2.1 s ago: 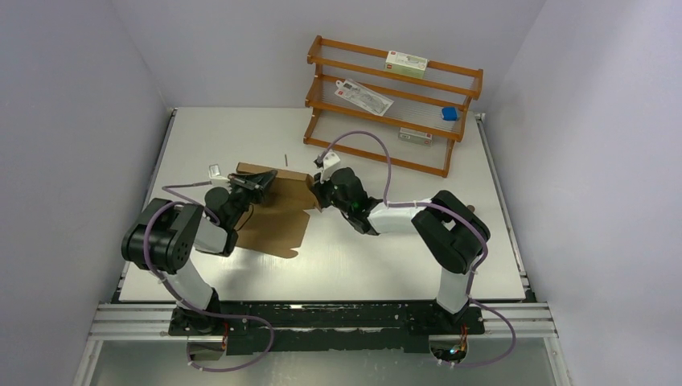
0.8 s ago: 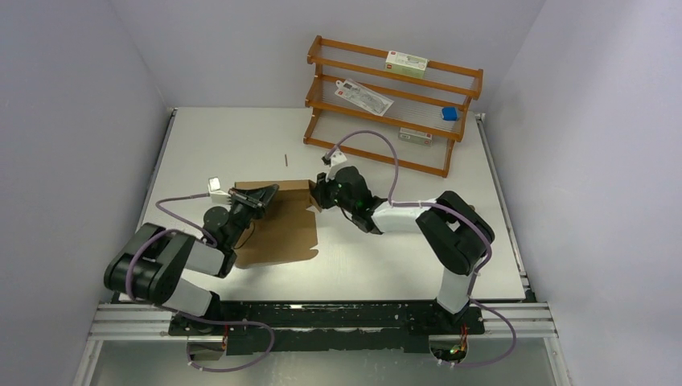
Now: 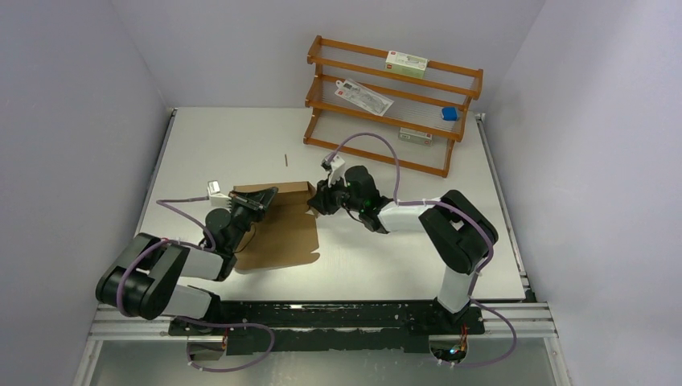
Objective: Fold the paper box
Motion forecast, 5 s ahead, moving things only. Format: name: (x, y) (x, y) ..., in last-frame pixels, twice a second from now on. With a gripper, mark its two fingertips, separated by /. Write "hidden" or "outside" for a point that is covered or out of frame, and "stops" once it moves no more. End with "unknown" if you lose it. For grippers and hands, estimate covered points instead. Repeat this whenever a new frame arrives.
brown cardboard box: (275, 225) (276, 225) (278, 225) (277, 225) (277, 224) (278, 223) (280, 222) (281, 222) (280, 222) (291, 215) (298, 219)
robot's left gripper: (277, 188)/(277, 188) (277, 189)/(277, 189) (278, 189)/(278, 188) (279, 188)/(279, 188) (279, 187)/(279, 187) (280, 187)/(280, 187) (281, 187)/(281, 187) (283, 188)/(283, 188) (282, 188)/(282, 187) (284, 194)/(284, 192) (283, 183)/(293, 173)
robot's right gripper: (307, 202)/(312, 198) (305, 207)/(312, 198) (306, 213)/(312, 202) (308, 212)/(311, 201) (308, 207)/(310, 202) (309, 202)/(314, 193) (306, 200)/(314, 189) (305, 197)/(311, 188) (305, 195)/(311, 188) (313, 184)/(318, 180) (315, 182)/(318, 179)

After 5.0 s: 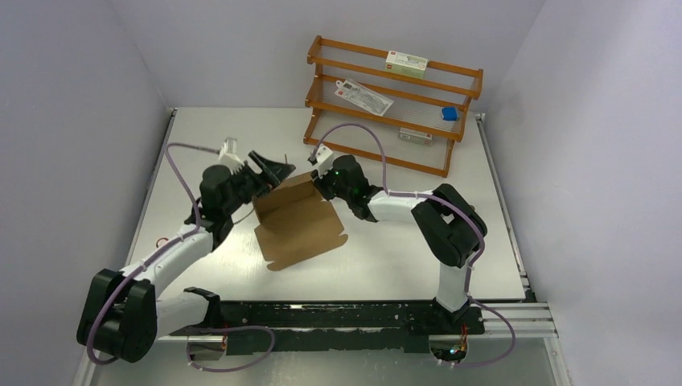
brown cardboard box: (298, 220) (300, 226) (302, 228) (310, 228) (313, 227) (321, 225) (329, 225) (330, 227) (330, 227) (330, 227) (323, 220)
robot's left gripper: (281, 176)/(293, 166) (278, 176)/(296, 169) (298, 184)/(311, 179) (302, 185)/(310, 181) (302, 186)/(309, 182) (301, 186)/(310, 183) (297, 195)/(315, 191) (302, 189)/(326, 188) (289, 189)/(315, 192) (298, 192)/(312, 194) (286, 194)/(296, 192)
robot's right gripper: (315, 183)/(318, 180) (311, 187)/(314, 184) (311, 185)/(314, 182) (314, 182)/(317, 180) (315, 179)/(317, 178) (312, 180)/(316, 177) (319, 197)/(332, 188) (344, 180)/(366, 175) (362, 184)/(386, 184) (366, 185)/(389, 185) (358, 178)/(381, 179)

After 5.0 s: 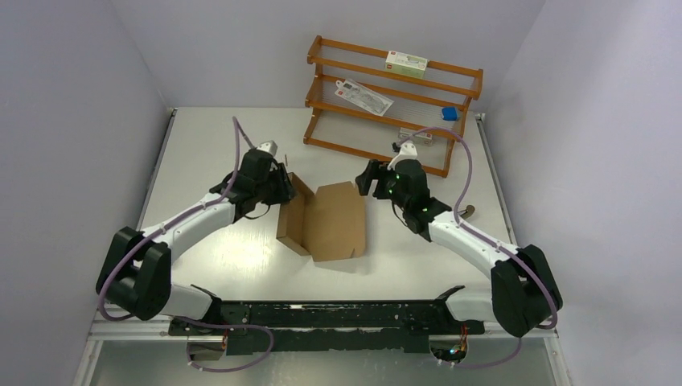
brown cardboard box: (322, 220) (322, 219) (327, 210) (332, 202) (327, 197) stops
robot's left gripper: (286, 194)/(295, 192) (289, 202)/(297, 198) (291, 203)/(300, 199) (273, 199)/(293, 192) (259, 201)/(281, 193) (245, 191)/(272, 184) (254, 166)/(282, 170) (260, 154)/(282, 169) (276, 162)/(288, 179) (283, 168)/(287, 176) (286, 173)/(287, 175)
robot's right gripper: (358, 178)/(380, 178) (352, 186)/(372, 187) (355, 194)/(360, 194) (347, 165)/(348, 165) (322, 158)/(322, 157) (306, 169)/(309, 157) (355, 156)/(366, 142) (372, 169)/(383, 151) (368, 177)/(374, 160) (361, 177)/(364, 167) (362, 177)/(363, 174)

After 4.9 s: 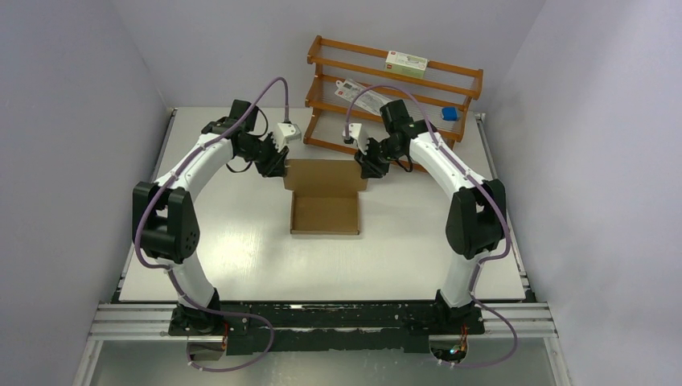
brown cardboard box: (325, 196) (326, 196) (325, 196) (327, 194) (328, 192) (324, 192) (322, 188) (323, 180) (317, 180) (314, 182) (312, 185)
robot's left gripper: (286, 172)/(287, 175) (287, 174)/(287, 175) (286, 174)/(287, 176) (287, 176)/(288, 177) (290, 175)/(290, 176) (286, 179)/(286, 179) (289, 174)/(289, 174) (294, 163)/(294, 163) (289, 162)/(295, 162) (275, 164)/(293, 164) (265, 164)/(285, 165)
robot's right gripper: (362, 177)/(363, 173) (362, 176)/(363, 173) (363, 174)/(364, 173) (363, 175)/(364, 175) (363, 170)/(363, 169) (357, 169)/(357, 168) (353, 164)/(353, 164) (353, 160)/(353, 160) (351, 162)/(353, 162) (343, 168)/(349, 167) (344, 168)/(350, 167)

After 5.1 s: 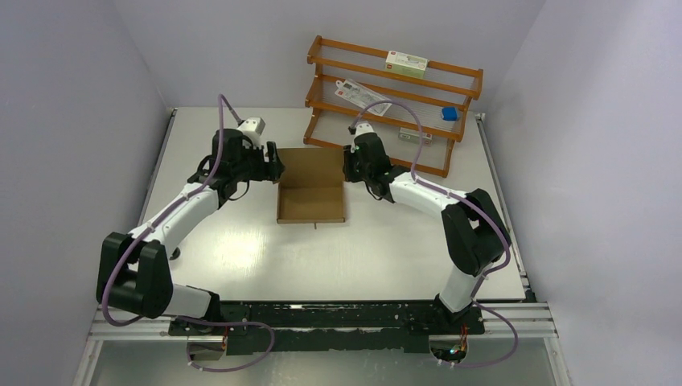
brown cardboard box: (311, 186) (312, 184) (315, 181) (316, 181) (313, 177) (306, 170) (306, 174) (308, 179) (309, 183) stops
robot's left gripper: (262, 165)/(283, 167) (272, 173)/(285, 177) (283, 173)/(285, 173) (289, 172)/(291, 172) (291, 186)/(294, 186) (261, 154)/(277, 155) (250, 147)/(269, 152) (265, 147)/(279, 157) (274, 159)/(279, 164) (277, 163)/(277, 164) (281, 167)/(282, 167)

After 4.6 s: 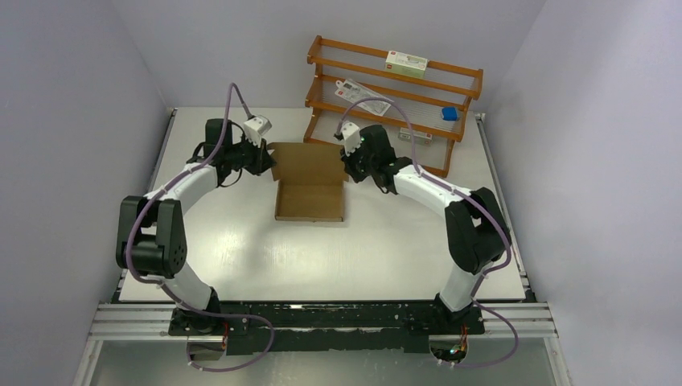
brown cardboard box: (309, 181) (313, 185) (316, 191) (319, 201) (316, 204) (309, 195) (309, 195) (309, 195) (312, 196) (316, 198) (318, 198)
robot's left gripper: (277, 163)/(277, 163) (282, 168)/(283, 168) (285, 175)/(286, 175) (288, 185)/(289, 185) (295, 207)/(297, 207) (292, 217)/(295, 217) (257, 185)/(260, 184) (255, 166)/(272, 162) (278, 161)/(290, 166) (283, 171)/(286, 172) (285, 174)/(286, 174)
robot's right gripper: (345, 170)/(345, 169) (346, 171)/(346, 171) (347, 177)/(347, 177) (349, 187)/(350, 187) (350, 200)/(352, 200) (344, 208)/(354, 207) (342, 179)/(364, 174) (347, 177)/(364, 172) (344, 177)/(353, 173) (347, 175)/(350, 174) (348, 173)/(350, 172)

